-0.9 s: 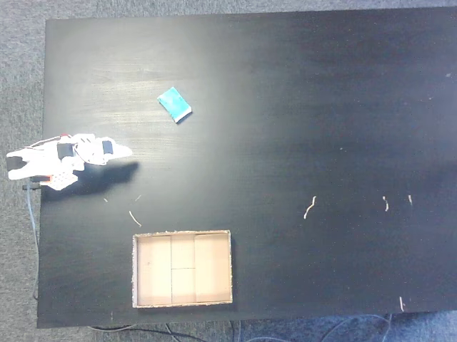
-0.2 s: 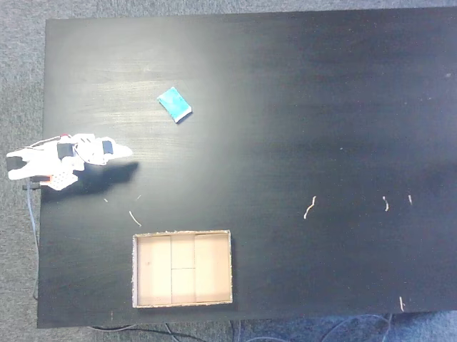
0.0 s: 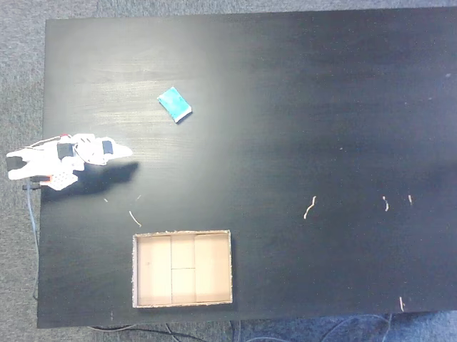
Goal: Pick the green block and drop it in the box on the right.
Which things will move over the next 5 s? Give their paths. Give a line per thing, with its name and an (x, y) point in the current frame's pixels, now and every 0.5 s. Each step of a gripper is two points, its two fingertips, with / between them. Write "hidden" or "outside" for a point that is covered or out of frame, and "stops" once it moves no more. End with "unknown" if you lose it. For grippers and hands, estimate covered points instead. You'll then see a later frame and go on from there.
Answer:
turquoise green block: (175, 105) (175, 105) (175, 105) (174, 107) (159, 162) (154, 267) (172, 269) stops
gripper: (133, 152)/(133, 152) (132, 138)/(144, 130) (149, 129)/(177, 106) (167, 116)/(185, 98) (172, 133)/(184, 125) (151, 269)/(162, 271) (153, 269)/(182, 273) (132, 158)/(133, 156) (133, 152)/(133, 152) stops

